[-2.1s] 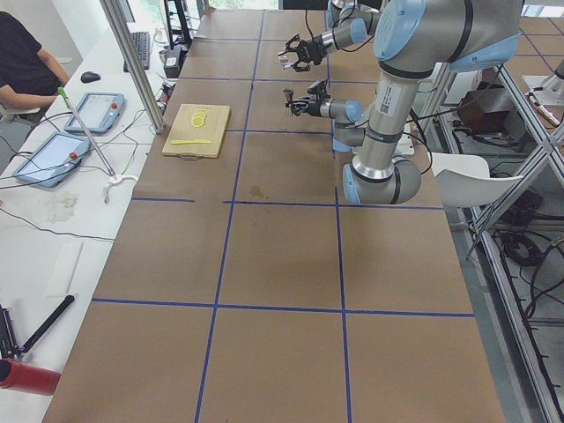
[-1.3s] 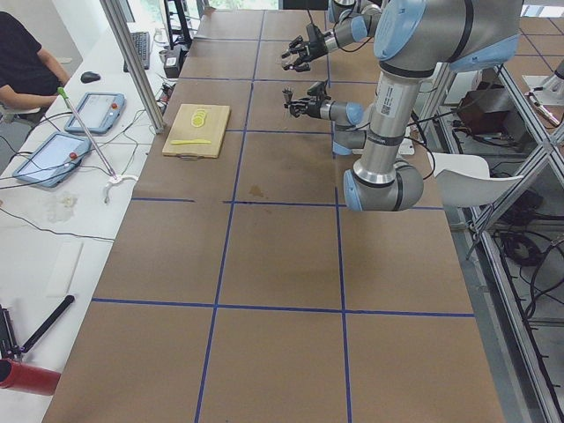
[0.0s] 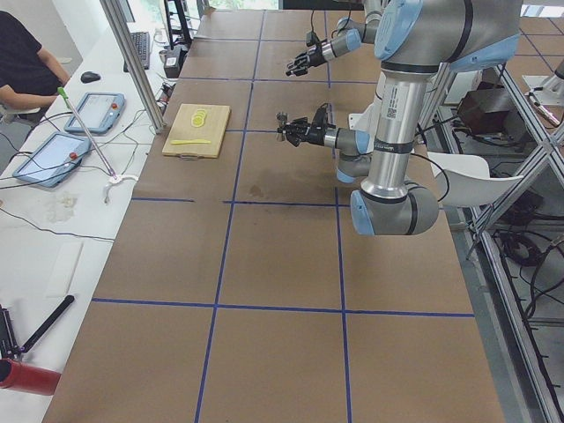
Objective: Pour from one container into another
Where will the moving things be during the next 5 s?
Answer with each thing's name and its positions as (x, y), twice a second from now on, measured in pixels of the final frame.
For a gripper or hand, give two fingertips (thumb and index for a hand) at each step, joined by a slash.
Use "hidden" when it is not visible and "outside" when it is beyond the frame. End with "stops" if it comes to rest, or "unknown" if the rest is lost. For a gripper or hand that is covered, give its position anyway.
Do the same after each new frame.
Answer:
metal jigger: (281, 126) (281, 152) (280, 178) (280, 203) (280, 227) (281, 233) (285, 233) (288, 234) (290, 235) stops
robot's left gripper: (277, 131)/(279, 127) (276, 144)/(277, 140) (276, 168)/(277, 164) (275, 212)/(276, 208) (276, 234)/(277, 229) (279, 237)/(280, 233) (282, 237)/(284, 232) (285, 238)/(287, 233) (287, 239)/(288, 234) stops

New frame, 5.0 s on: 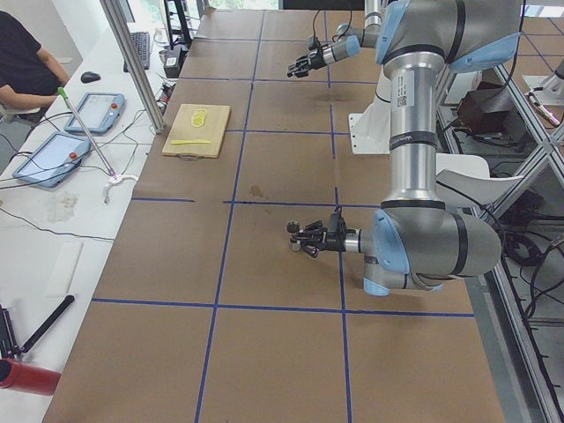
human hand on the left: outside outside (2, 25)/(5, 22) (29, 39)/(34, 39) (65, 59)/(73, 63) (54, 51)/(61, 55) (26, 33)/(33, 37) (13, 24)/(20, 28) (17, 25)/(24, 29) (20, 25)/(28, 30) (24, 26)/(32, 32)
human hand on the right: outside outside (12, 12)/(9, 5) (38, 29)/(38, 23) (72, 51)/(77, 48) (56, 46)/(59, 43) (21, 31)/(21, 27) (5, 24)/(1, 19) (8, 25)/(2, 20) (12, 26)/(6, 22) (16, 29)/(10, 24)
robot's left gripper: (290, 240)/(292, 235) (292, 240)/(293, 235) (292, 242)/(295, 233) (293, 248)/(299, 228) (294, 247)/(300, 226) (296, 246)/(303, 225) (301, 249)/(310, 229) (308, 260)/(319, 240) (310, 275)/(322, 254) (304, 287)/(314, 264) (283, 290)/(294, 266)

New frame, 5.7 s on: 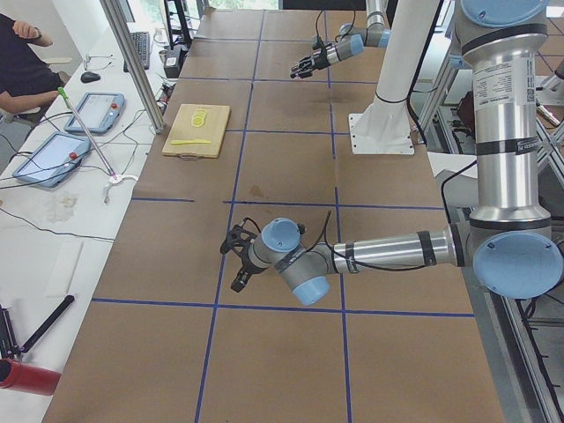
human hand on the left: (29, 27)/(37, 34) (27, 27)/(34, 32) (24, 26)/(32, 31) (21, 26)/(29, 30) (22, 26)/(30, 30) (23, 25)/(31, 29) (23, 23)/(32, 28) (23, 21)/(31, 26) (18, 18)/(25, 23) stops
human hand on the right: (21, 32)/(15, 26) (18, 30)/(12, 25) (14, 28)/(8, 23) (11, 26)/(5, 21) (12, 25)/(5, 20) (12, 24)/(5, 19) (12, 22)/(5, 17) (12, 21)/(4, 16) outside outside outside
robot's left gripper: (238, 286)/(252, 263) (239, 264)/(252, 240) (241, 252)/(253, 227) stops

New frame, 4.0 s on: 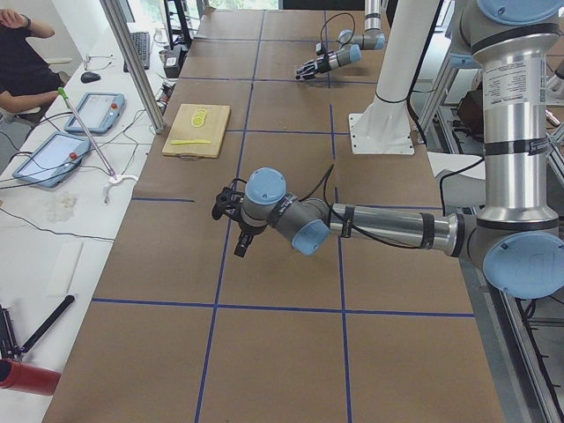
robot's right gripper: (293, 77)/(294, 73) (293, 77)/(294, 73) (293, 77)/(294, 72) (294, 78)/(294, 71) (294, 78)/(295, 71) (294, 78)/(295, 70) (295, 78)/(296, 70) (302, 75)/(302, 67) (308, 69)/(307, 61) (313, 68)/(310, 59) (308, 63)/(306, 53)

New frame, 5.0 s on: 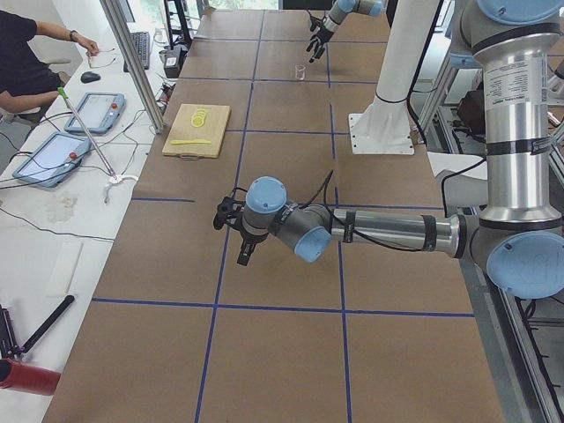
human hand on the right: (90, 51)/(95, 54) (69, 46)/(71, 45) (48, 41)/(47, 37) (33, 31)/(31, 25) (21, 19)/(18, 12) (17, 16)/(14, 9) (50, 55)/(53, 52) (68, 75)/(73, 75) outside outside outside
robot's left gripper: (244, 259)/(254, 233) (241, 269)/(252, 243) (237, 293)/(250, 266) (232, 300)/(244, 270) (234, 293)/(243, 260) (245, 299)/(252, 266) (249, 298)/(257, 267) (245, 296)/(254, 265) (258, 302)/(266, 271) (265, 299)/(273, 268) (267, 301)/(274, 269)
robot's right gripper: (309, 63)/(306, 53) (303, 51)/(300, 42) (298, 36)/(295, 29) (297, 23)/(295, 18) (298, 19)/(296, 14) (297, 11)/(295, 6) (289, 5)/outside stops

